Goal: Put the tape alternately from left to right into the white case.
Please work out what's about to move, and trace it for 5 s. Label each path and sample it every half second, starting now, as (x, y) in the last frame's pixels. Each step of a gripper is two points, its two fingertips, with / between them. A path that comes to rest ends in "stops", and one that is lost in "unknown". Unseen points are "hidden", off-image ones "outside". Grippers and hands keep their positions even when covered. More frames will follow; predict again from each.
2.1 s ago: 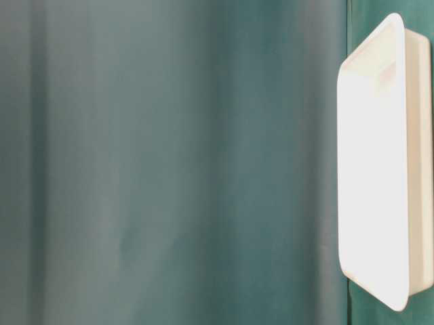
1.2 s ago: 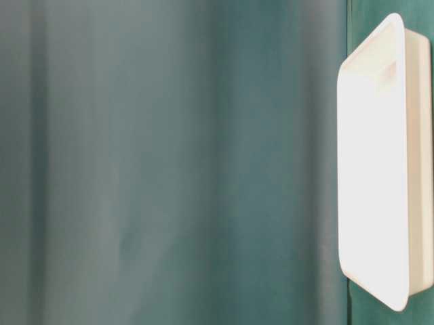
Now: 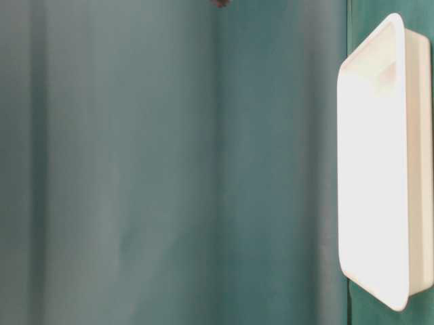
robot's left gripper: outside outside (329, 307)/outside (358, 297)/outside (364, 294)/(398, 321) (375, 293)/(413, 320) (374, 292)/(412, 319) (374, 292)/(412, 319) (376, 293)/(413, 321) stops
robot's right gripper: outside/(226, 5) (280, 5)/(273, 31) (343, 35)/(326, 54) (397, 61)/(370, 74) (433, 89)/(399, 99) outside/(404, 109) outside/(413, 114) outside outside outside outside

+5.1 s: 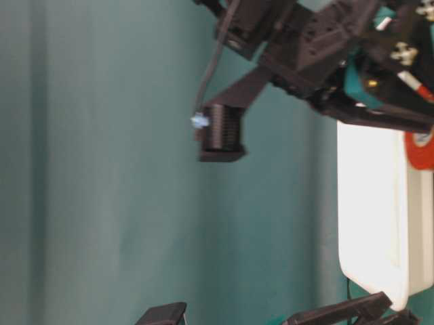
red tape roll: (429, 127) (396, 135) (368, 143) (358, 154) (358, 159) (376, 163) (397, 167) stops
robot's right gripper: outside (425, 135)/(410, 136) (379, 155)/(367, 153) (368, 171)/(359, 166) (369, 175)/(360, 169) (373, 183)/(351, 170) (371, 183)/(351, 171) (367, 186)/(347, 174) (366, 163)/(341, 162) (395, 134)/(364, 142) (390, 139)/(359, 146)

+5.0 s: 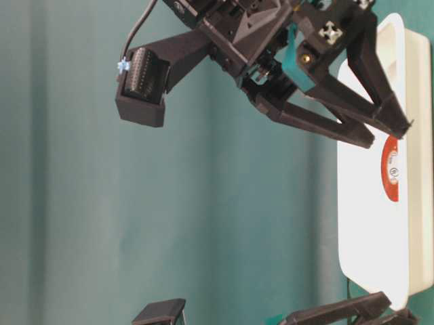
white tape roll: hidden hidden hidden hidden hidden hidden (413, 257) (386, 253) (363, 248) (381, 244) (390, 240)
robot's left gripper: (375, 293)/(413, 321) (397, 292)/outside outside outside outside outside (388, 246)/(391, 247) (354, 241)/(356, 241) (332, 246)/(334, 246) (357, 239)/(360, 239) (341, 240)/(372, 238)
robot's right gripper: (390, 139)/(359, 147) (390, 139)/(360, 146) (394, 135)/(363, 144) (399, 131)/(367, 140) (398, 132)/(366, 141) (399, 132)/(367, 141) (406, 126)/(372, 136) stops

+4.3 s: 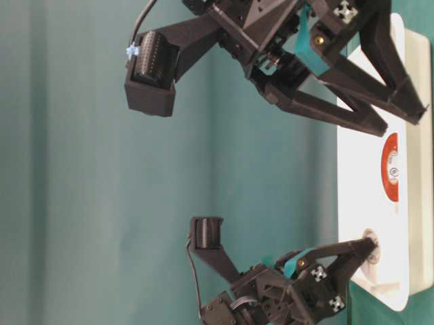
white tape roll: (377, 245) (387, 242) (396, 238) stops
robot's left gripper: (357, 241)/(360, 241) (351, 240)/(366, 238) (335, 242)/(367, 240) (334, 238)/(368, 241) (366, 250)/(410, 271) (397, 270)/outside (398, 276)/outside stops
robot's right gripper: (408, 123)/(374, 135) (405, 125)/(372, 136) (406, 124)/(372, 136) (405, 126)/(374, 135) (408, 124)/(376, 134) (409, 124)/(377, 134) (427, 118)/(390, 133) outside outside outside outside

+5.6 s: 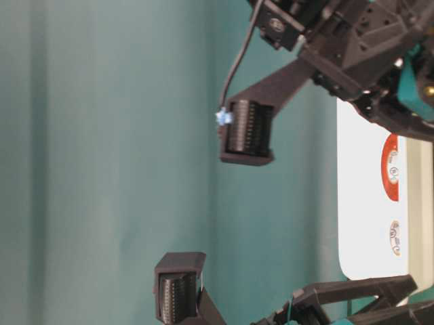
black tape roll: hidden (432, 149) (401, 160) (357, 162) (333, 157) (322, 159) (327, 160) (345, 160) (374, 164) stops
robot's right gripper: outside (427, 160)/(413, 160) (380, 175)/(370, 172) (339, 170)/(332, 164) (319, 164)/(314, 158) (306, 166)/(302, 159) (315, 165)/(310, 158) (324, 166)/(317, 155) (326, 170)/(314, 152) (331, 170)/(319, 152) (342, 159)/(326, 146)

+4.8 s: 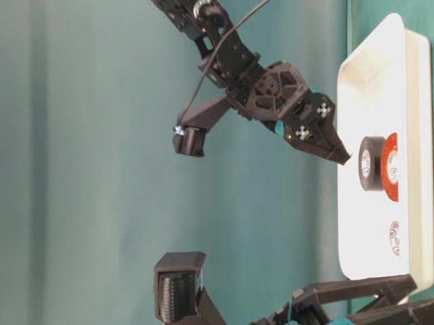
robot's left gripper: (399, 276)/outside (398, 275)/outside (398, 276)/outside (398, 276)/outside (423, 300)/outside outside outside outside outside outside outside
robot's right gripper: (338, 167)/(323, 150) (349, 145)/(330, 138) (389, 118)/(360, 123) (389, 115)/(360, 121) (390, 115)/(360, 121) (391, 115)/(361, 121) (390, 118)/(361, 124) stops

